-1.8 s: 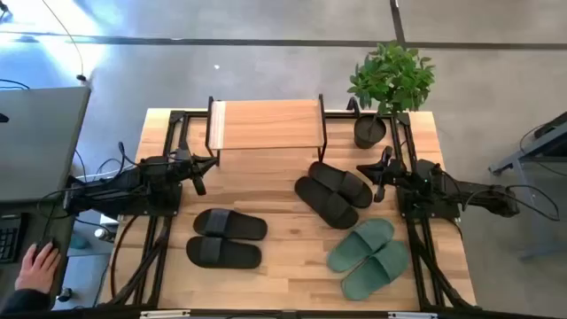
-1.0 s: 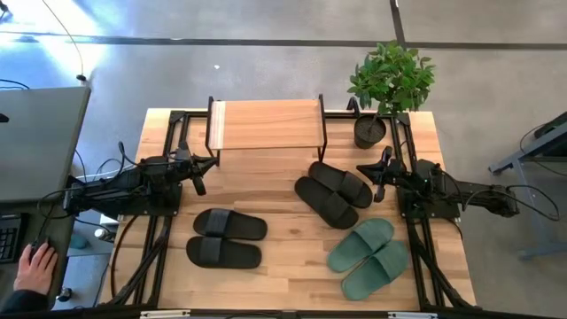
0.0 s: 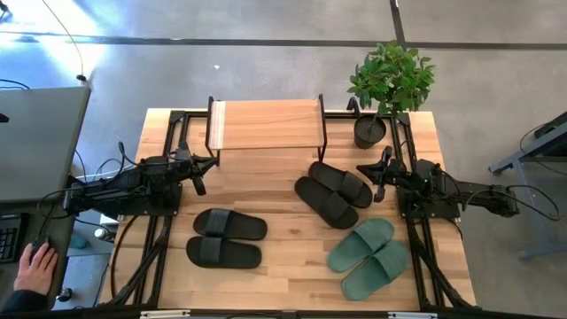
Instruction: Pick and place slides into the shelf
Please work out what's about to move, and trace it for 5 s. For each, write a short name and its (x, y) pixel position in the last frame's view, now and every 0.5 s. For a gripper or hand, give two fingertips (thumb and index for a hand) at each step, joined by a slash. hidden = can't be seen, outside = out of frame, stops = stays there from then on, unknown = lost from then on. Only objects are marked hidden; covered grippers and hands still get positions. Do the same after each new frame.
human hand: (20, 261)/(30, 245) (20, 261)/(30, 244) (20, 261)/(29, 244) (20, 261)/(29, 244) (20, 261)/(30, 244) (20, 261)/(30, 244) (14, 274)/(28, 258) outside outside outside outside

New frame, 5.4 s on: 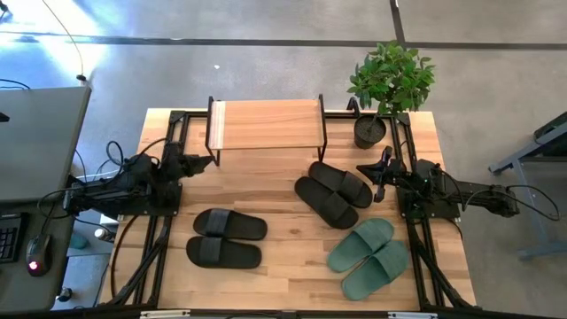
robot's left gripper: (215, 156)/(215, 156) (142, 138)/(142, 139) (194, 137)/(194, 137) (220, 179)/(220, 179) (208, 229)/(208, 229) (211, 247)/(211, 247) (221, 245)/(221, 245) (220, 260)/(223, 262) (213, 257)/(230, 263) (205, 252)/(222, 257) (207, 252)/(217, 255)

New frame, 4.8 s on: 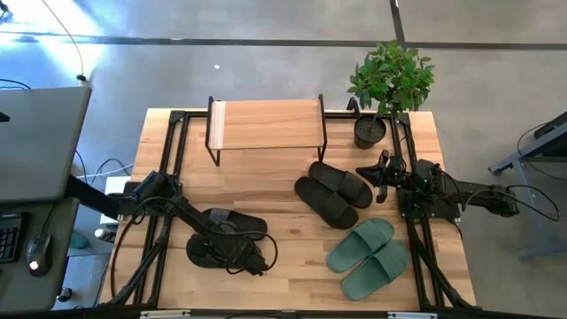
black slide with striped strap: (224, 253) (224, 253) (246, 262) (268, 271) (267, 209) (262, 130) (257, 102) (249, 112) (242, 120) (240, 123) (239, 123)
robot's left gripper: (205, 252)/(219, 255) (210, 253)/(215, 254) (211, 253)/(212, 254) (253, 261)/(253, 261) (276, 193)/(276, 194) (262, 98)/(262, 99) (245, 78)/(245, 78) (246, 95)/(246, 95) (232, 103)/(232, 103) (238, 107)/(238, 107) (236, 110)/(236, 110)

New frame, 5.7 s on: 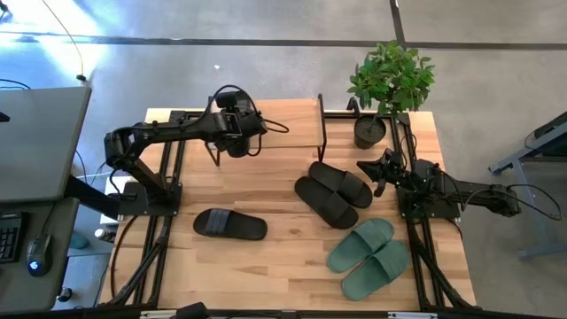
robot's left gripper: (232, 109)/(232, 109) (231, 110)/(231, 110) (234, 110)/(234, 111) (234, 107)/(234, 113) (233, 105)/(235, 117) (235, 104)/(237, 119) (251, 144)/(252, 154) (262, 182)/(264, 189) (251, 196)/(257, 198) (245, 216)/(245, 216) (229, 219)/(230, 219)

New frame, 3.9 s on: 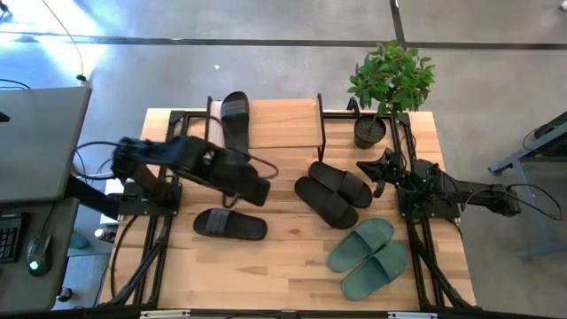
black slide with striped strap: (230, 224) (230, 224) (230, 224) (230, 224) (230, 224) (230, 225) (231, 226) (233, 227) (268, 233) (301, 219) (293, 130)
robot's left gripper: (249, 188)/(254, 190) (250, 216)/(251, 216) (232, 218)/(233, 218) (217, 221)/(221, 223) (220, 220)/(232, 225) (215, 220)/(226, 225) (218, 219)/(223, 221) (221, 220)/(222, 220) (249, 225)/(249, 225) (306, 206)/(306, 206) (282, 107)/(282, 107)

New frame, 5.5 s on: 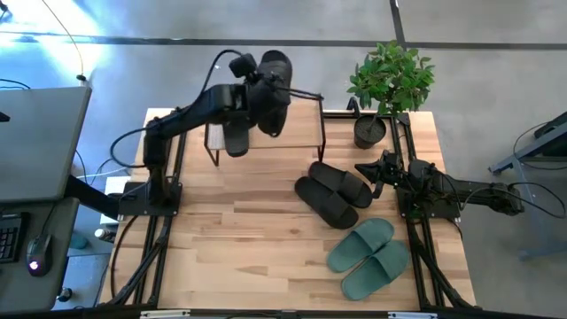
black slide with striped strap: (274, 93) (271, 108) (267, 114) (266, 116) (265, 118) (265, 119) stops
robot's left gripper: (265, 75)/(265, 75) (266, 90)/(266, 90) (264, 100)/(264, 100) (262, 101)/(262, 101) (263, 103)/(263, 103) (262, 107)/(262, 107) (261, 109)/(261, 109) (261, 111)/(261, 114) (261, 110)/(261, 117) (258, 108)/(258, 119) (263, 109)/(264, 121)

